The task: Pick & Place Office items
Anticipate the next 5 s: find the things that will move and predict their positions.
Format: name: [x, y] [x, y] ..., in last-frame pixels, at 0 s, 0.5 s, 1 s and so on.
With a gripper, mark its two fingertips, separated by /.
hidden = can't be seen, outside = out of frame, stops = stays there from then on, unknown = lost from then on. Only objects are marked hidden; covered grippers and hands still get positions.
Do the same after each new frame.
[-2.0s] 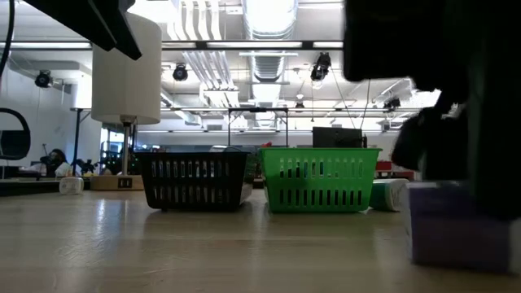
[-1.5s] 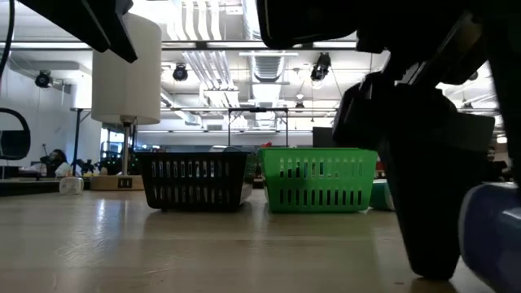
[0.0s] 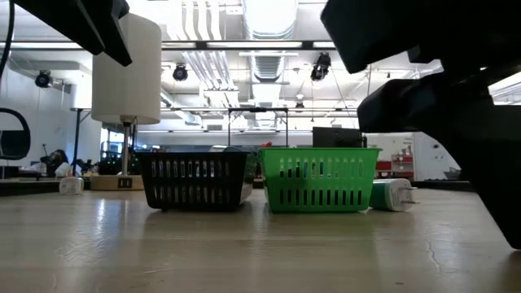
robot's left gripper: [131, 64]/[105, 53] [130, 64]/[104, 53] [131, 66]/[107, 56] [177, 44]/[167, 16] outside outside outside outside outside outside outside
robot's right gripper: outside outside [430, 49]/[404, 57] outside outside outside outside outside outside outside outside

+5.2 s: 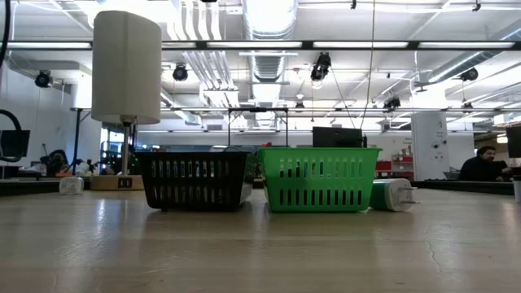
purple wall charger: hidden hidden [187, 12] [191, 39] [207, 67] [219, 137] [220, 157] hidden hidden hidden hidden
robot's left gripper: outside outside [198, 18]/[193, 4] [204, 31]/[200, 19] [216, 60]/[215, 53] [226, 139]/[227, 137] [233, 141]/[236, 134] [240, 131]/[244, 121] [243, 128]/[242, 123] stops
robot's right gripper: outside outside outside outside [329, 28]/[322, 28] [328, 30]/[320, 28] [327, 30]/[319, 27] [324, 30]/[319, 27] [448, 6]/[435, 5] [444, 76]/[441, 75] [462, 128]/[447, 138]

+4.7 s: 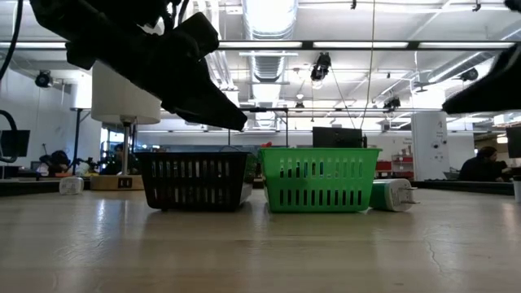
teal wall charger: [391, 195] [391, 195] [391, 195] [389, 195] [386, 195] [384, 194] [372, 184] [357, 160] [346, 130] [335, 102] [323, 80]
green plastic basket: [319, 179] [319, 179] [319, 179] [319, 179] [319, 179] [319, 179] [307, 179] [296, 179] [291, 179] stops
black plastic basket: [196, 181] [196, 181] [196, 181] [196, 181] [196, 181] [196, 181] [191, 181] [185, 181] [180, 181] stops
robot's left gripper: [243, 127]/[244, 121] [243, 127]/[244, 122] [239, 132]/[239, 129] [236, 136]/[236, 133] [232, 142]/[231, 140] [232, 142]/[231, 139] [232, 142]/[231, 140] [232, 142]/[231, 140] [231, 143]/[231, 141] [239, 131]/[241, 126] [271, 79]/[275, 65]
robot's right gripper: [443, 110]/[441, 108] [451, 100]/[428, 123] [425, 183]/[411, 191] [390, 210]/[385, 211] [385, 211]/[384, 210] [384, 211]/[384, 209] [380, 206]/[380, 206] [376, 203]/[376, 202] [364, 166]/[364, 166] [350, 129]/[350, 129] [336, 106]/[336, 106]

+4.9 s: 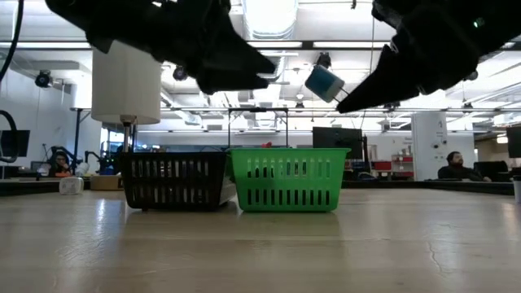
teal wall charger: [325, 84] [314, 63] [313, 62] [313, 60] [313, 60] [312, 61] [312, 61] [313, 60] [313, 63] [312, 70] [311, 77]
robot's left gripper: [267, 86]/[272, 71] [272, 77]/[275, 64] [277, 68]/[276, 49] [302, 74]/[304, 59] [305, 71]/[307, 56] [305, 71]/[308, 56] [307, 67]/[310, 51] [307, 65]/[309, 54] [307, 65]/[308, 60] [307, 79]/[308, 74] [307, 82]/[308, 77]
robot's right gripper: [339, 111]/[339, 111] [329, 92]/[329, 92] [326, 88]/[326, 88] [326, 88]/[326, 88] [326, 89]/[326, 89] [326, 89]/[326, 89] [326, 89]/[326, 89] [326, 89]/[326, 89] [326, 89]/[326, 89] [328, 92]/[328, 92] [327, 87]/[327, 91]

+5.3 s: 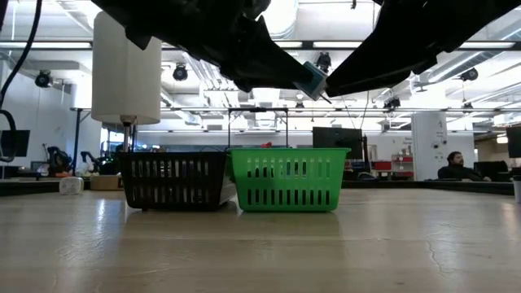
teal wall charger: [311, 81] [281, 110] [227, 120] [188, 140] [174, 155] hidden hidden hidden hidden hidden hidden
robot's left gripper: [306, 84]/[307, 79] [281, 110]/[281, 110] [221, 118]/[221, 117] [192, 130]/[192, 128] [198, 129]/[199, 122] [272, 54]/[279, 35] [274, 60]/[274, 39] [274, 59]/[274, 40] [272, 61]/[273, 43] stops
robot's right gripper: [329, 85]/[328, 94] [340, 103]/[338, 109] [344, 113]/[344, 115] [344, 113]/[344, 115] [344, 113]/[344, 116] [383, 119]/[381, 118] outside outside outside outside outside

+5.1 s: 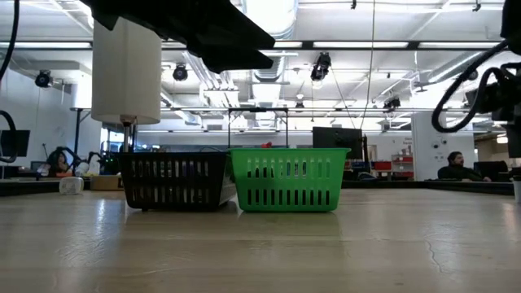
white wall charger: [519, 191] [519, 191] [519, 191] [517, 184] [476, 135] [380, 36] hidden hidden hidden hidden hidden
robot's left gripper: [271, 64]/[271, 46] [271, 65]/[271, 48] [271, 65]/[271, 48] [271, 65]/[270, 48] [269, 67]/[271, 52] [267, 74]/[275, 56] [287, 21]/outside [288, 22]/outside outside outside outside
robot's right gripper: outside outside outside outside [482, 151]/[474, 150] [365, 12]/[360, 14] [314, 11]/outside outside outside outside outside

